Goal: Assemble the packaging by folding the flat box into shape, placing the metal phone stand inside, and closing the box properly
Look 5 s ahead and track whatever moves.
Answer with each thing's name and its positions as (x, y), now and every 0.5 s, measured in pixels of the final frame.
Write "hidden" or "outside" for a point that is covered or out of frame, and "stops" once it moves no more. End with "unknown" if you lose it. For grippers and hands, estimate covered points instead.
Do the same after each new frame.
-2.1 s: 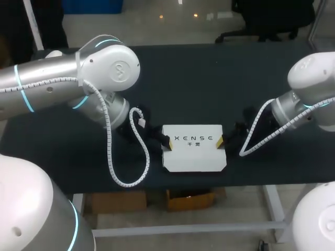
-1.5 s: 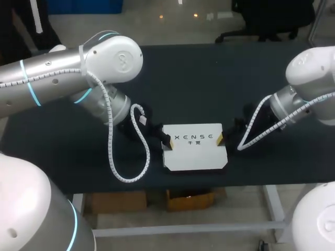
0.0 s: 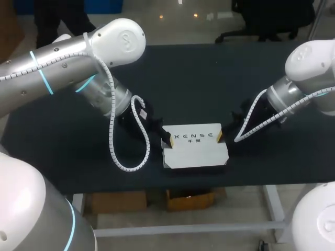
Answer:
robot's left gripper: (165, 146) (164, 144) (165, 142) (166, 141) (165, 138) (165, 136) (166, 134) (166, 133) (165, 132) (164, 130) (164, 129)
robot's right gripper: (226, 143) (226, 143) (226, 142) (227, 140) (226, 138) (226, 136) (226, 135) (227, 134) (226, 132) (226, 130) (225, 128)

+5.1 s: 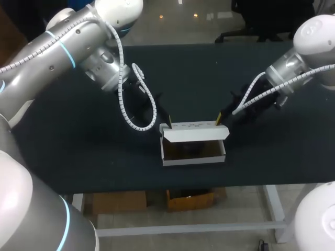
robot's left gripper: (164, 128) (163, 127) (163, 126) (163, 124) (163, 122) (164, 122) (165, 124) (164, 126) (163, 127) (161, 125) (161, 121)
robot's right gripper: (225, 127) (224, 126) (223, 124) (222, 122) (220, 121) (219, 121) (219, 122) (220, 125) (219, 126) stops

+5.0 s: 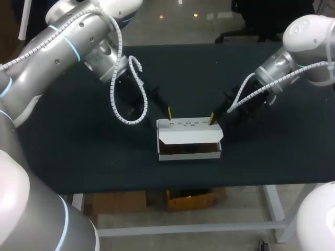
robot's left gripper: (161, 121) (164, 117) (172, 112) (175, 111) (187, 118) (190, 118) (184, 113) (186, 119) (183, 122) stops

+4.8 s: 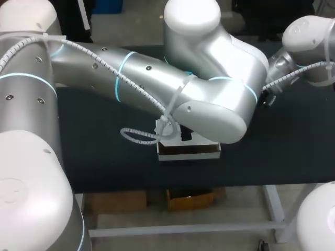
robot's left gripper: (183, 123) (180, 124) (177, 125) (177, 124) (177, 129) (177, 132) stops

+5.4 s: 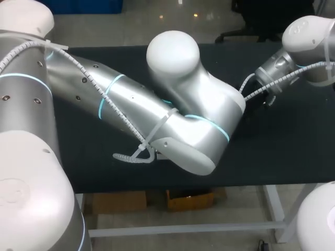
robot's left gripper: (178, 132) (178, 134) (178, 136) (178, 138) (178, 139) (178, 140) (178, 142) (178, 142) stops

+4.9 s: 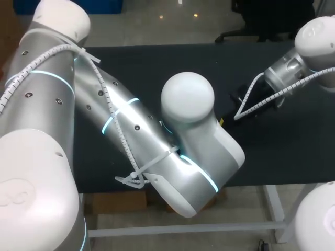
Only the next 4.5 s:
robot's right gripper: (223, 129) (218, 135) (218, 138) (217, 139) (219, 141) stops

